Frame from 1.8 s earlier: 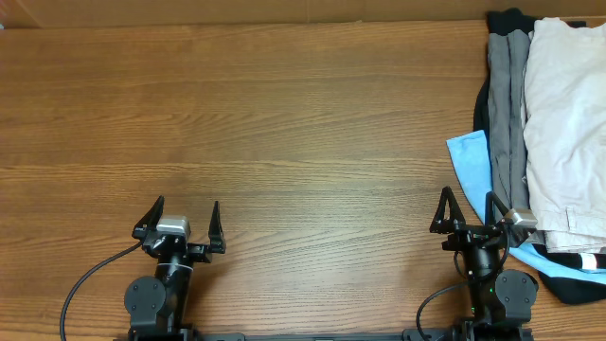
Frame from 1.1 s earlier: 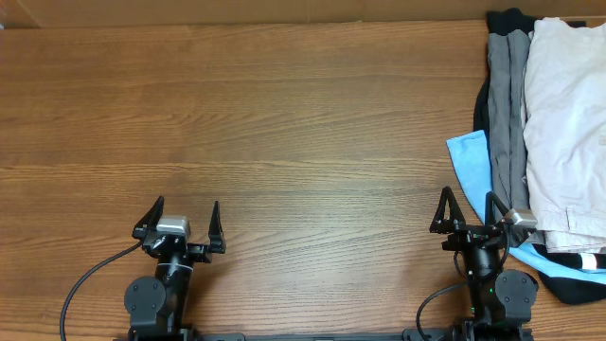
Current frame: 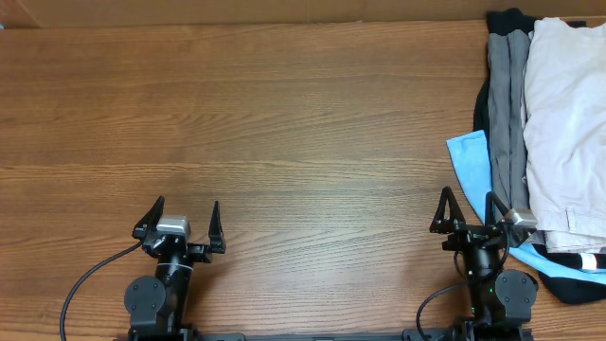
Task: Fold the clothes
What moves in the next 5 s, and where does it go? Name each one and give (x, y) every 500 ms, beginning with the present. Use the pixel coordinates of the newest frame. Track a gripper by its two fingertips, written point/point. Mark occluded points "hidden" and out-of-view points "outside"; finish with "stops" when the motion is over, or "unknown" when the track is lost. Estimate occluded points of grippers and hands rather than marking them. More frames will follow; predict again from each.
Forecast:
robot's left gripper: (165, 198)/(216, 203) (155, 200)/(208, 201) (160, 195)/(213, 200) (170, 144)/(221, 153) (188, 113)/(231, 115) (190, 100)/(233, 103) (213, 107)/(255, 112) (214, 109)/(256, 114) (212, 109)/(254, 114) (211, 109)/(254, 114) (222, 76)/(230, 77)
robot's right gripper: (447, 187)/(489, 193) (455, 185)/(497, 194) (451, 184)/(495, 186) (453, 155)/(503, 161) (444, 132)/(491, 145) (512, 157)/(552, 190) (562, 188)/(584, 228) (581, 203)/(594, 245) (584, 207)/(592, 234) (584, 211)/(589, 231) (559, 191)/(559, 191)

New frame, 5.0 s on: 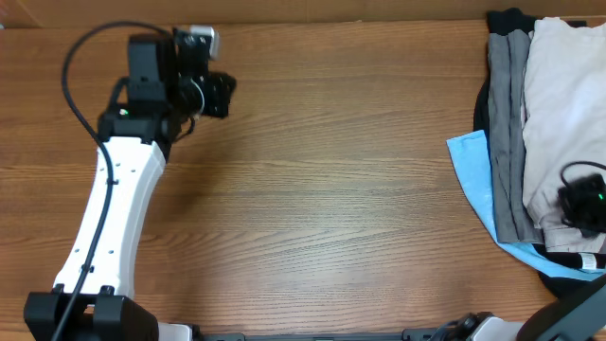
beige shorts: (570, 136) (500, 131) (433, 148) (381, 170) (381, 170) (365, 170) (342, 170) stops
robot's left gripper: (222, 76)/(230, 77) (145, 55)/(149, 54) (91, 71)/(96, 70) (103, 69)/(107, 68) (108, 72)/(116, 71) (102, 64)/(110, 62) (94, 66)/(104, 64) (205, 77)/(214, 78) (241, 96)/(261, 103) (241, 107)/(261, 113) (244, 98)/(265, 107)
robot's right gripper: (559, 191)/(559, 191) (411, 131)/(411, 131) (267, 209)/(276, 207) (324, 112)/(360, 117) (342, 119)/(371, 128) (296, 105)/(296, 105) (228, 151)/(271, 144) (349, 77)/(389, 94) (382, 79)/(420, 101) (392, 79)/(430, 102) (397, 82)/(437, 103)

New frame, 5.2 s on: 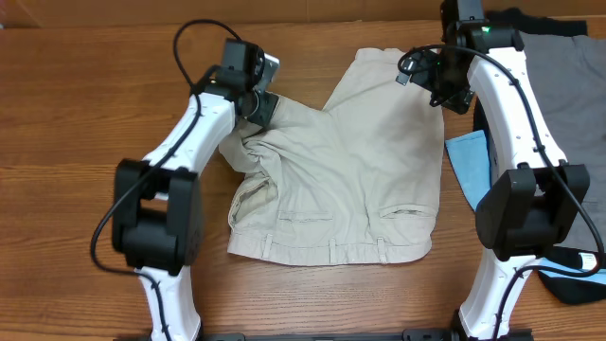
beige shorts: (342, 170) (340, 167) (330, 156) (319, 146) (314, 142) (314, 142) (314, 142) (344, 150) (348, 150) (348, 150) (277, 141)
robot's left gripper: (247, 97)/(269, 107) (248, 94)/(248, 94) (202, 13)/(203, 14) (116, 42)/(168, 42) (112, 34)/(170, 33) (112, 42)/(171, 41) (125, 45)/(181, 45) (181, 64)/(227, 68) (224, 73)/(249, 76) (230, 91)/(230, 91) (87, 108)/(109, 100)
robot's right gripper: (404, 82)/(444, 103) (407, 81)/(447, 102) (407, 79)/(447, 99) (400, 81)/(441, 99) (403, 102)/(451, 117) (379, 165)/(426, 176) (387, 200)/(411, 208) (439, 197)/(441, 198) (426, 153)/(450, 167) (420, 153)/(444, 166) (385, 156)/(411, 165)

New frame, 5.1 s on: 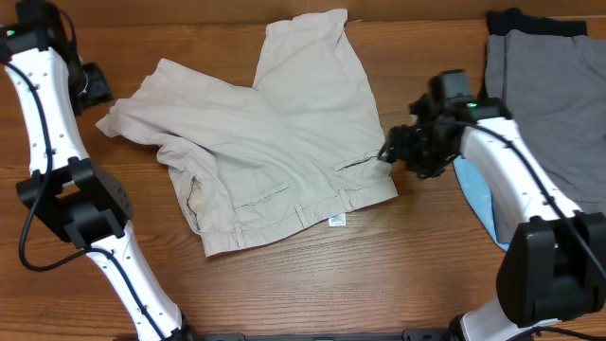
beige shorts: (268, 140) (266, 140) (282, 140) (312, 139) (327, 139) (327, 139) (327, 139) (327, 139) (312, 138) (280, 136) (276, 138)
robot's left gripper: (81, 114)/(110, 103) (137, 29)/(183, 29) (228, 1)/(274, 28) (240, 34)/(280, 56) (267, 18)/(300, 36) (279, 49)/(310, 61) (267, 38)/(301, 42) (265, 49)/(285, 52) (212, 74)/(236, 76) (148, 132)/(186, 119) (122, 43)/(172, 30)
robot's right gripper: (377, 159)/(403, 167) (344, 191)/(371, 195) (389, 168)/(413, 180) (439, 114)/(461, 125) (445, 50)/(488, 69) (432, 60)/(473, 76) (432, 61)/(475, 77) (432, 61)/(475, 77) (432, 63)/(475, 79) (406, 76)/(448, 92) (382, 76)/(426, 95)

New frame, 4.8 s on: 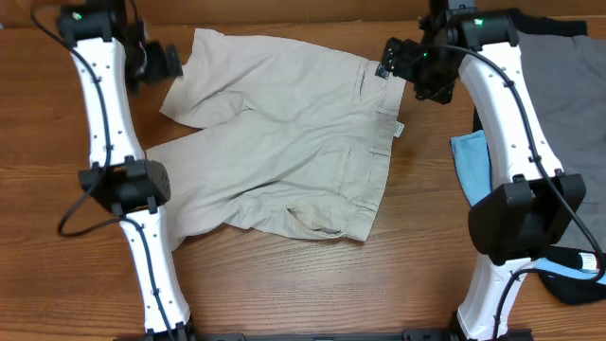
beige shorts: (276, 138) (276, 138) (276, 138) (276, 138) (279, 141) (288, 144) (296, 145) stops
robot's left gripper: (141, 85)/(182, 71) (123, 24)/(180, 16) (148, 43)/(203, 42) (182, 72)/(233, 74) (179, 73)/(231, 76) (180, 68)/(231, 71) (161, 53)/(219, 58) (169, 125)/(229, 126) (188, 208)/(237, 195) (204, 268)/(237, 251) (212, 283)/(239, 261)
robot's right gripper: (378, 74)/(420, 92) (367, 105)/(421, 118) (343, 168)/(389, 177) (342, 204)/(385, 211) (358, 223)/(360, 224) (398, 190)/(410, 197) (414, 159)/(448, 171) (413, 194)/(449, 209) (388, 199)/(413, 213) (393, 203)/(403, 209) (392, 203)/(404, 209)

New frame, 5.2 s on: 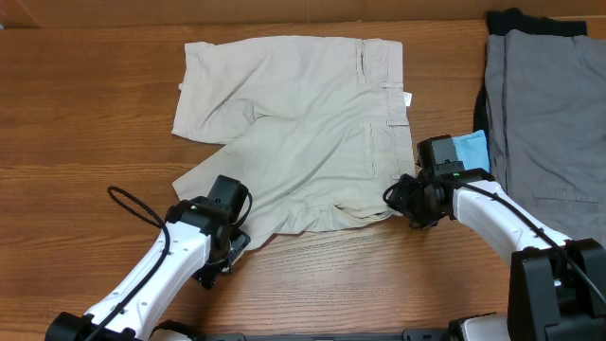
beige shorts: (294, 142) (294, 142) (294, 142) (297, 144) (298, 145) (300, 146) (305, 140) (305, 136) (305, 136) (316, 136) (336, 136)
robot's left gripper: (209, 275)/(231, 248) (189, 266)/(206, 241) (202, 249)/(224, 221) (207, 233)/(208, 233) (169, 170)/(169, 170) (170, 141)/(170, 141) (191, 107)/(191, 106) (179, 90)/(219, 76) (184, 102)/(228, 102) stops
robot's right gripper: (391, 202)/(404, 210) (391, 202)/(405, 210) (390, 202)/(405, 211) (401, 214)/(402, 214) (424, 220)/(424, 221) (428, 190)/(428, 190) (413, 139)/(413, 139) (404, 107)/(438, 125) (402, 142)/(440, 156) (389, 158)/(420, 170) (393, 169)/(394, 170)

